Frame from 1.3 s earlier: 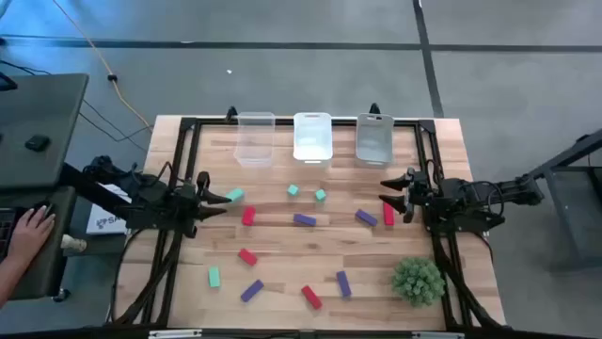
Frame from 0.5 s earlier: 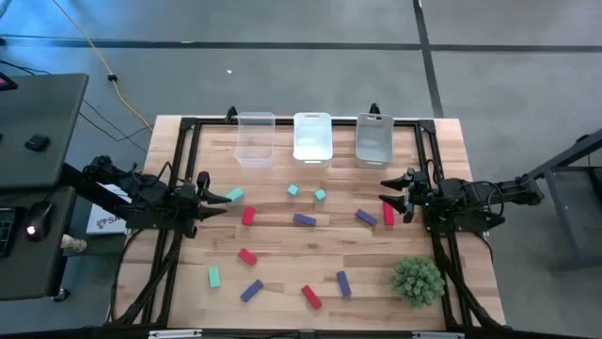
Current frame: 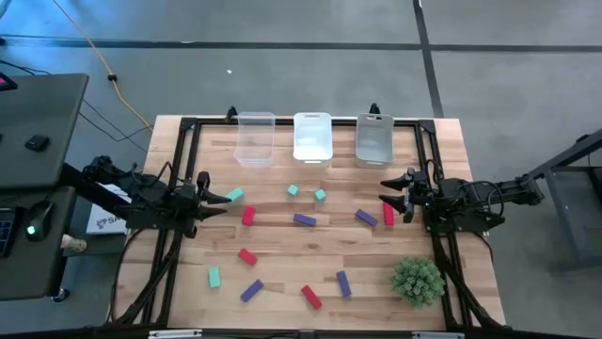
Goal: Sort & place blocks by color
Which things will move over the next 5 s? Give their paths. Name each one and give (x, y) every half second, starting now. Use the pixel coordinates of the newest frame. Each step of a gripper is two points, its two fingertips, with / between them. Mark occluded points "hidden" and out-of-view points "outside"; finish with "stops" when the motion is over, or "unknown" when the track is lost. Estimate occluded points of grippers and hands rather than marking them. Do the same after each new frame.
robot's left gripper: (229, 206)/(228, 211) (229, 206)/(228, 211) (229, 206)/(228, 211) (229, 206)/(228, 211) (229, 204)/(228, 208) (229, 201)/(229, 205) (229, 200)/(229, 205) (229, 196)/(229, 200) (229, 193)/(229, 197) (228, 186)/(229, 190) (227, 184)/(228, 189)
robot's right gripper: (379, 195)/(380, 183) (379, 195)/(380, 183) (379, 195)/(380, 183) (379, 195)/(380, 183) (379, 195)/(380, 183) (379, 195)/(380, 182) (388, 180)/(387, 170) (413, 149)/(412, 142) (409, 144)/(413, 140) (385, 187)/(395, 188) (380, 204)/(393, 206)

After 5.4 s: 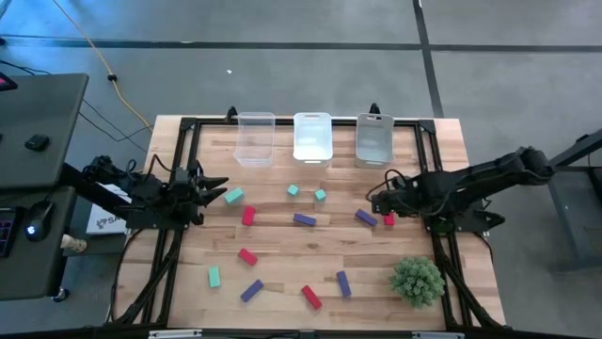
red rectangular block: (388, 212) (388, 212) (388, 212) hidden hidden hidden (366, 198) hidden hidden hidden (374, 147)
robot's left gripper: (227, 184)/(228, 189) (227, 184)/(228, 189) (227, 184)/(228, 189) (227, 184)/(228, 189) (227, 184)/(228, 189) (227, 184)/(228, 189) (227, 184)/(228, 189) (227, 184)/(227, 188) (223, 170)/(224, 174) (219, 163)/(221, 166) (219, 163)/(221, 166)
robot's right gripper: (382, 210)/(397, 212) (383, 214)/(399, 214) (383, 216)/(399, 216) (382, 216)/(397, 217) (384, 218)/(393, 219) (382, 218)/(389, 219) (366, 209)/(373, 209) (355, 176)/(361, 175) (367, 144)/(373, 142) (377, 135)/(383, 134) (371, 148)/(376, 147)

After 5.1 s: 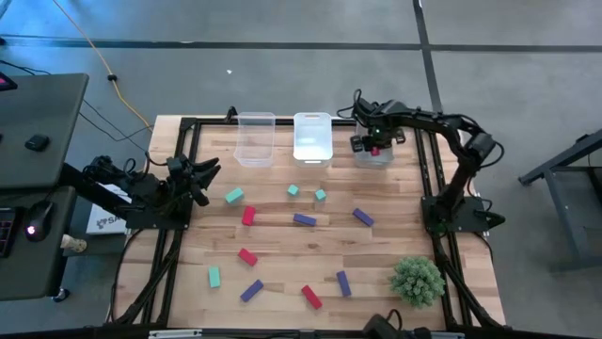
robot's left gripper: (219, 163)/(221, 166) (219, 163)/(221, 166) (218, 161)/(220, 164) (218, 161)/(220, 164) (217, 159)/(219, 162) (215, 156)/(218, 161) (205, 147)/(208, 155) (212, 141)/(217, 150) (240, 167)/(245, 176) (246, 182)/(251, 188) (240, 189)/(246, 194)
robot's right gripper: (371, 150)/(376, 149) (369, 153)/(375, 152) (365, 154)/(376, 152) (366, 145)/(378, 141) (354, 129)/(366, 124) (338, 122)/(350, 118) (327, 121)/(339, 115) (327, 121)/(339, 115) (332, 112)/(343, 105) stops

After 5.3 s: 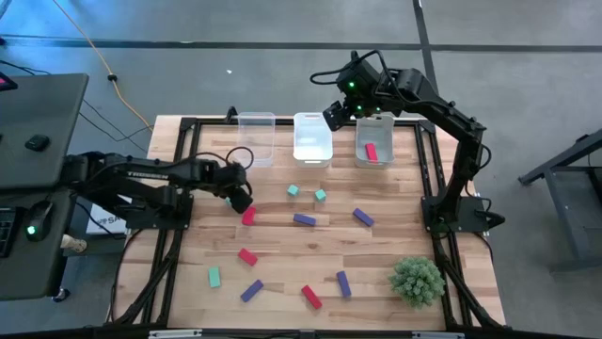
teal rectangular block: (234, 195) hidden hidden hidden (260, 147) hidden hidden hidden hidden hidden hidden
robot's left gripper: (238, 189)/(244, 195) (236, 192)/(241, 198) (237, 197)/(238, 198) (248, 191)/(248, 191) (264, 156)/(264, 156) (253, 135)/(253, 135) (256, 142)/(256, 142) (257, 147)/(257, 147) (255, 146)/(258, 148) (254, 145)/(259, 150) (264, 125)/(269, 130)
robot's right gripper: (332, 112)/(344, 104) (332, 112)/(344, 105) (332, 112)/(344, 105) (332, 112)/(344, 105) (334, 109)/(346, 102) (332, 109)/(342, 99) (333, 106)/(342, 94) (333, 107)/(342, 96) (339, 122)/(348, 112) (339, 141)/(350, 132) (334, 159)/(345, 151)

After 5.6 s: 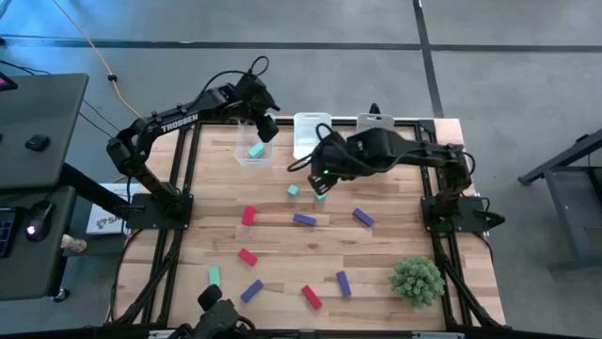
robot's left gripper: (269, 116)/(273, 122) (269, 116)/(273, 122) (269, 116)/(273, 122) (267, 119)/(272, 124) (269, 120)/(274, 126) (270, 128)/(275, 134) stops
robot's right gripper: (324, 173)/(336, 164) (323, 175)/(333, 165) (324, 174)/(332, 162) (359, 182)/(368, 171) (366, 200)/(375, 191) (363, 215)/(371, 206) (364, 224)/(371, 214) (364, 224)/(372, 215) (362, 221)/(365, 217) (339, 208)/(342, 206) (321, 168)/(324, 166)

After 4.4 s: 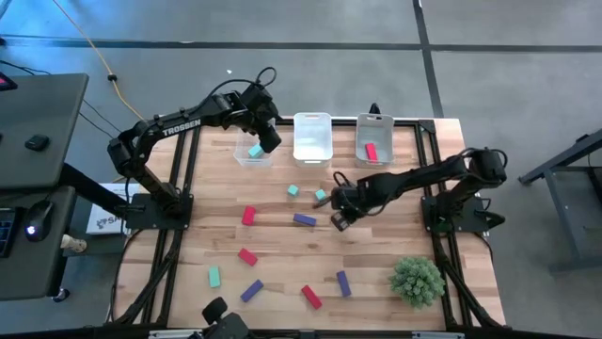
robot's left gripper: (271, 128)/(275, 134) (271, 128)/(274, 134) (271, 129)/(275, 135) (292, 130)/(297, 133) (296, 134)/(301, 136) (298, 139)/(302, 141) (298, 139)/(303, 141) (301, 137)/(305, 138) (304, 136)/(304, 136) (304, 138)/(304, 138) (305, 132)/(306, 133)
robot's right gripper: (345, 215)/(348, 212) (324, 176)/(328, 174) (314, 146)/(318, 144) (317, 140)/(320, 137) (316, 143)/(318, 139) (311, 152)/(312, 148) (308, 150)/(309, 145) (304, 146)/(305, 141) (305, 143)/(307, 139) (305, 136)/(307, 132) (306, 138)/(308, 134)

